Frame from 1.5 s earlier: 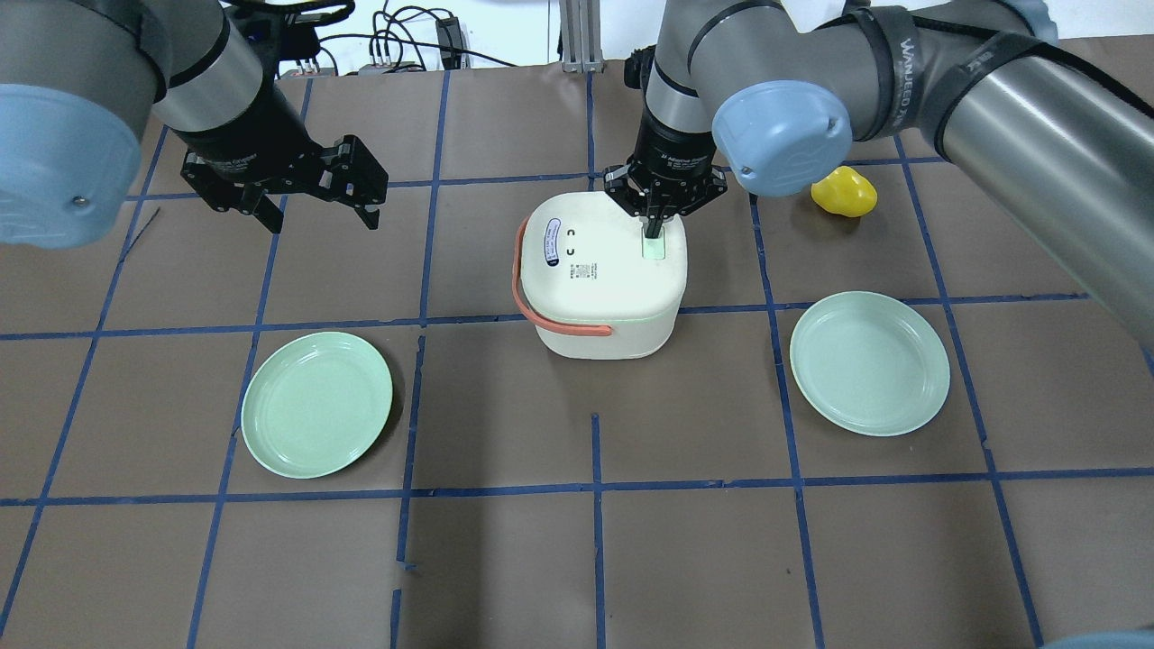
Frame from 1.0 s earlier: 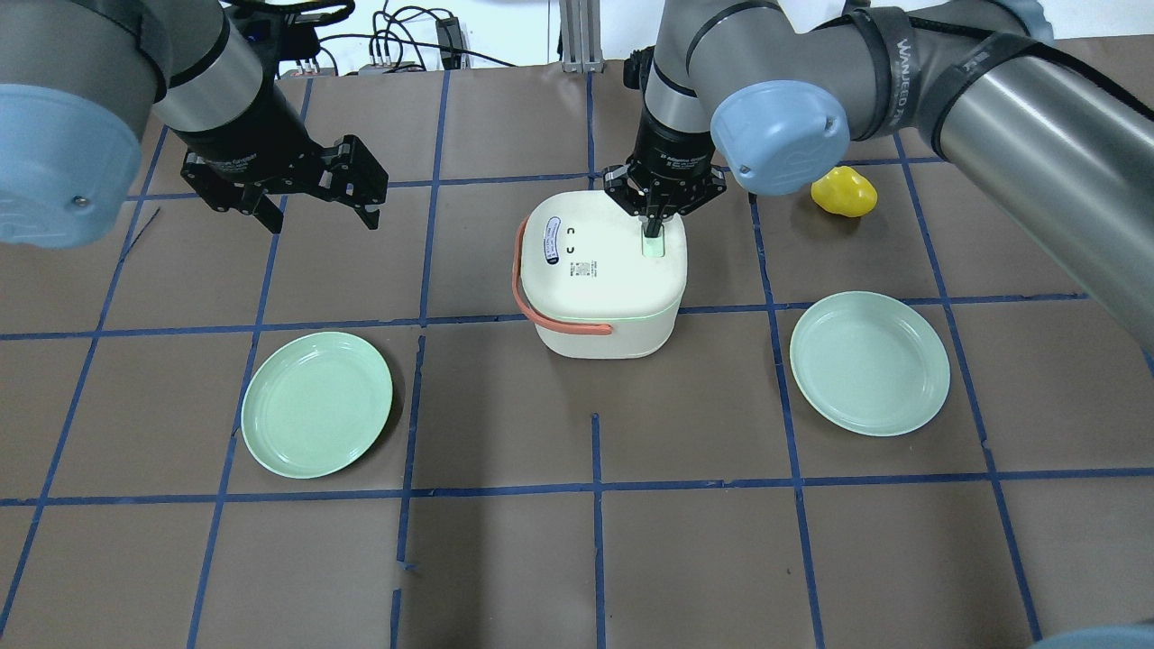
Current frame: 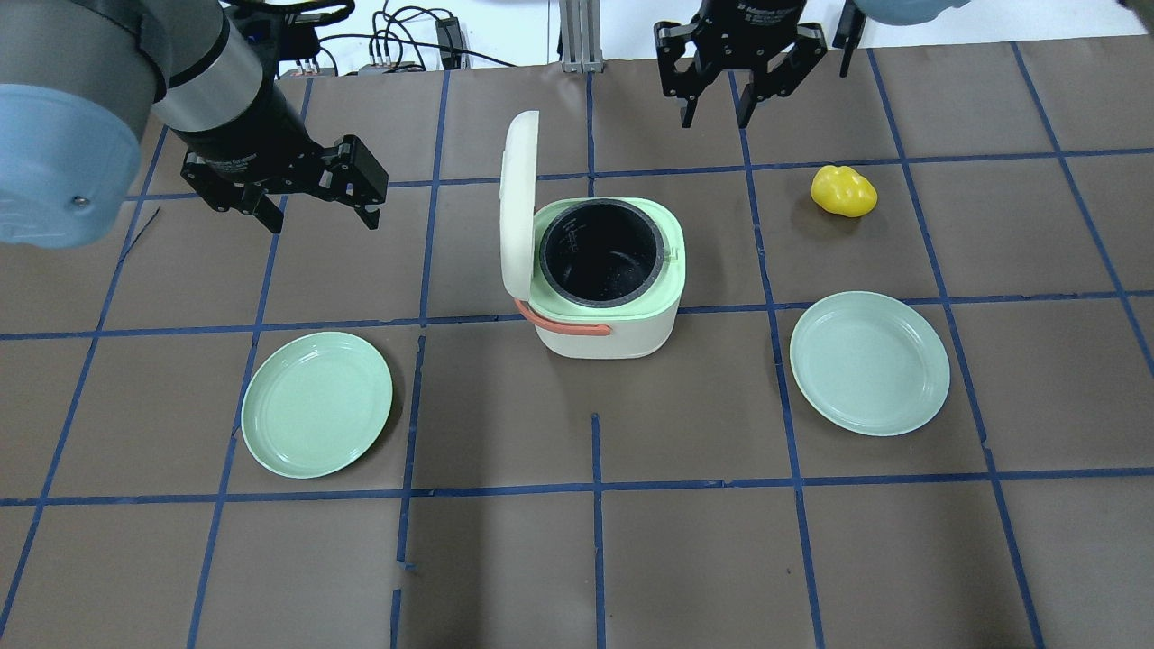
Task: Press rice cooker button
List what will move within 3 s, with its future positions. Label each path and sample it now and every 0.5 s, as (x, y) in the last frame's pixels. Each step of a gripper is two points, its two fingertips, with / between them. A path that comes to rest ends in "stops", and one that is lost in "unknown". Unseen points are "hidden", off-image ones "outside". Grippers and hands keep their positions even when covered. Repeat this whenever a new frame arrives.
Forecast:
robot's right gripper: (687, 122)/(738, 122) (758, 101)/(849, 96) (797, 147)/(886, 138) (800, 149)/(889, 140) (821, 154)/(918, 143) (811, 164)/(906, 152) (807, 194)/(899, 182)

